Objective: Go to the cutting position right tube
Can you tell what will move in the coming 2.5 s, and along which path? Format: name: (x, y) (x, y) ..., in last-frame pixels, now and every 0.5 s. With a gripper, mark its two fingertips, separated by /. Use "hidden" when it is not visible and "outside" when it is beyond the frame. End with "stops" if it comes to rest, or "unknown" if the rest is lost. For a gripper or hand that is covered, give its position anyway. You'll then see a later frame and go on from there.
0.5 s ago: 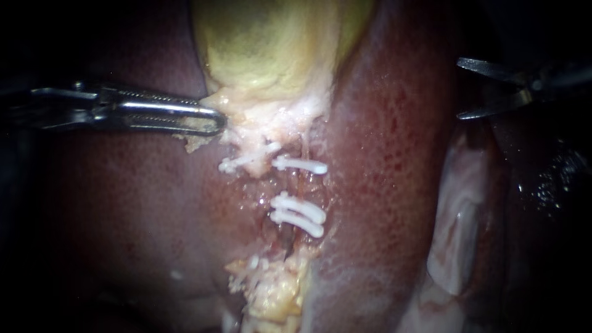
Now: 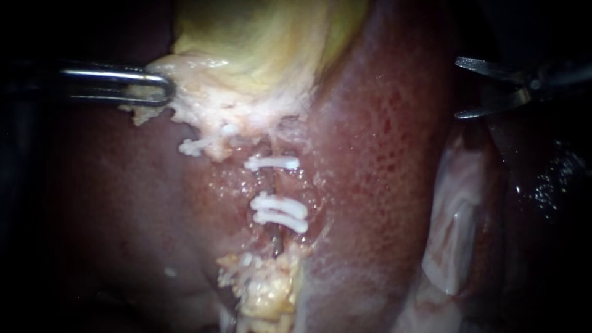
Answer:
right gripper: (455, 61)/(454, 116) (385, 106)/(380, 159) (333, 141)/(324, 191) (293, 170)/(282, 216) (261, 179)/(261, 227) (236, 179)/(241, 226)

